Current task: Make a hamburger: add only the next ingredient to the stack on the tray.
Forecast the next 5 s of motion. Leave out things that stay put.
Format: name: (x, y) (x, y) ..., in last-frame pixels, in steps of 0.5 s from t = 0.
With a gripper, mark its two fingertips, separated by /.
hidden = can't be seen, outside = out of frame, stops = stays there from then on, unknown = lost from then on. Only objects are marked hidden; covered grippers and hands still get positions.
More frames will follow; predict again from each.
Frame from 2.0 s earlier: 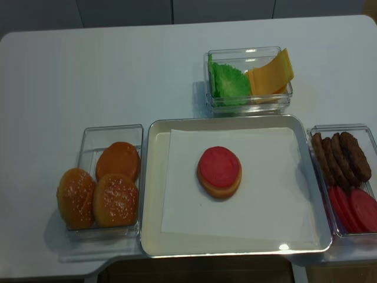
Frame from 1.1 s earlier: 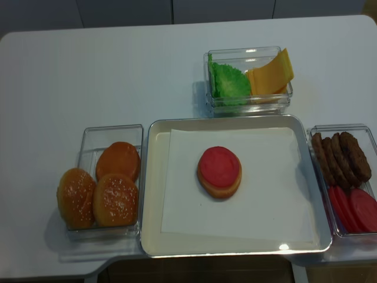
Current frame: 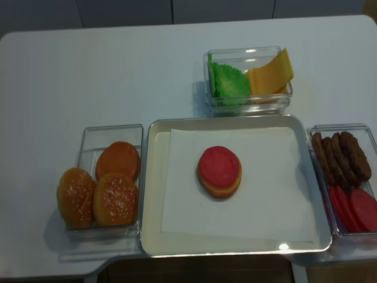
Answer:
brown burger patty: (323, 159) (323, 159) (323, 159) (323, 159) (324, 160) (324, 160) (325, 160) (325, 158) (327, 146) (324, 132) (300, 143)
black robot gripper: outside outside (328, 152)/(346, 149) (321, 155)/(338, 152) (317, 157)/(332, 154) (318, 157)/(330, 154) (319, 157)/(328, 154) (320, 152)/(328, 150) (322, 138)/(330, 136) (320, 124)/(329, 122) (297, 135)/(306, 134)

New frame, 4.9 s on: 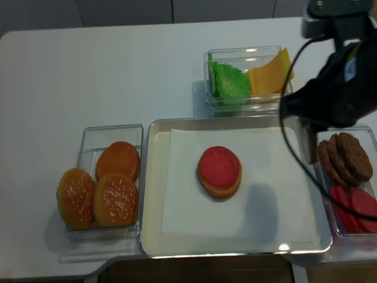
brown burger patty: (311, 139) (267, 157) (244, 153) (237, 152) (236, 156) (235, 157) (220, 171) stops
black robot gripper: (307, 130)/(317, 129) (262, 152)/(271, 150) (238, 150)/(247, 147) (232, 148)/(240, 146) (230, 152)/(238, 150) (228, 153)/(236, 151) (219, 158)/(237, 151) (259, 154)/(278, 148) (304, 149)/(322, 145) (348, 144)/(367, 142) outside

